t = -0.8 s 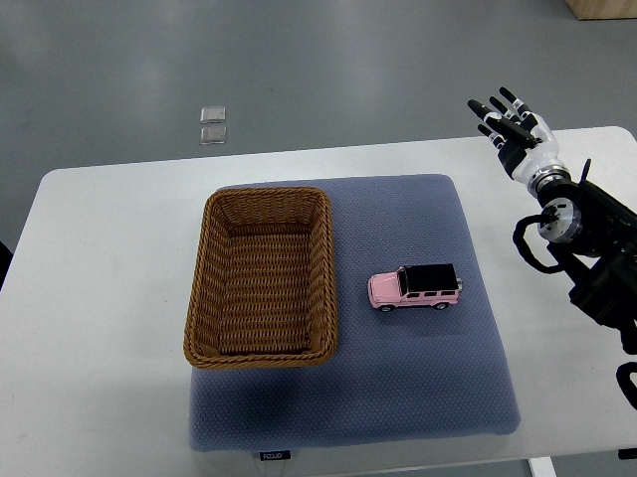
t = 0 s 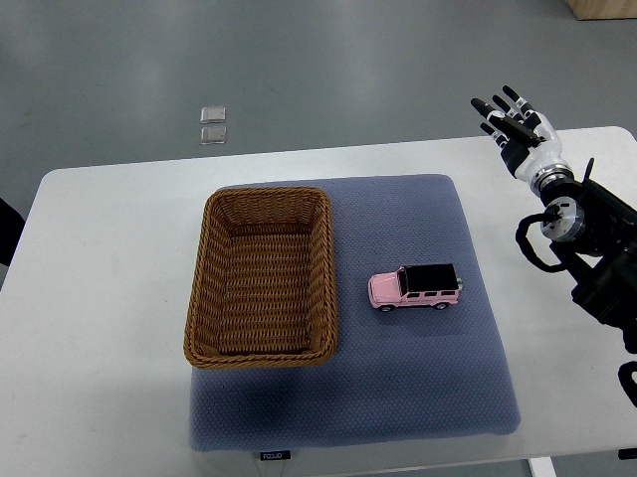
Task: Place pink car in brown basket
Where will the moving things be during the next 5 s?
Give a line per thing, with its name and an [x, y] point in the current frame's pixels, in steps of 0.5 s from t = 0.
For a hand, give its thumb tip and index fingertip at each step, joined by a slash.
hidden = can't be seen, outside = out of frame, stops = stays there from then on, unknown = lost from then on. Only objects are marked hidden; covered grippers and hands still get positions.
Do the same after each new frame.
pink toy car: [415, 287] [415, 287] [415, 287] [415, 287] [415, 287] [415, 287] [415, 287] [415, 287] [414, 288] [421, 264] [401, 214]
black and white robot hand: [474, 101]/[505, 88] [475, 99]/[506, 86] [462, 90]/[492, 67] [445, 112]/[459, 67] [438, 189]/[413, 128] [451, 253]/[406, 199] [457, 277]/[417, 226] [438, 305]/[400, 253] [424, 305]/[392, 268] [430, 281]/[403, 244] [411, 230]/[385, 192]

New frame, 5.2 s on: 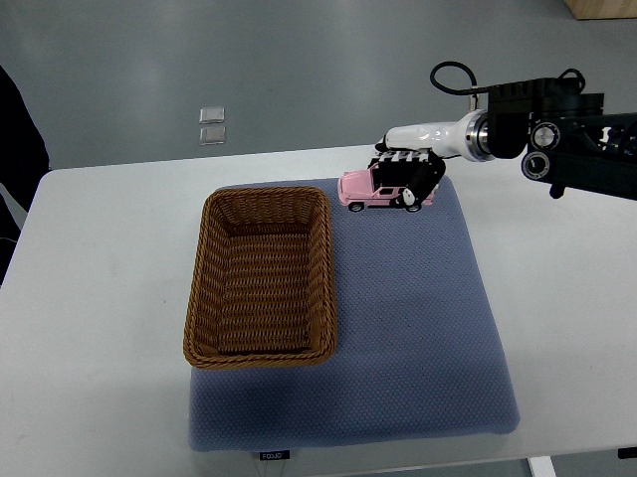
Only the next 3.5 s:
pink toy car: [386, 187] [278, 230] [266, 260] [264, 281] [264, 288] stops
black and white robot hand: [397, 203]/[371, 165] [290, 245]/[257, 203] [278, 274]/[246, 236] [273, 289]/[241, 256] [276, 272]/[239, 232] [301, 172]/[276, 112] [386, 75]/[399, 22] [444, 90]/[464, 69]

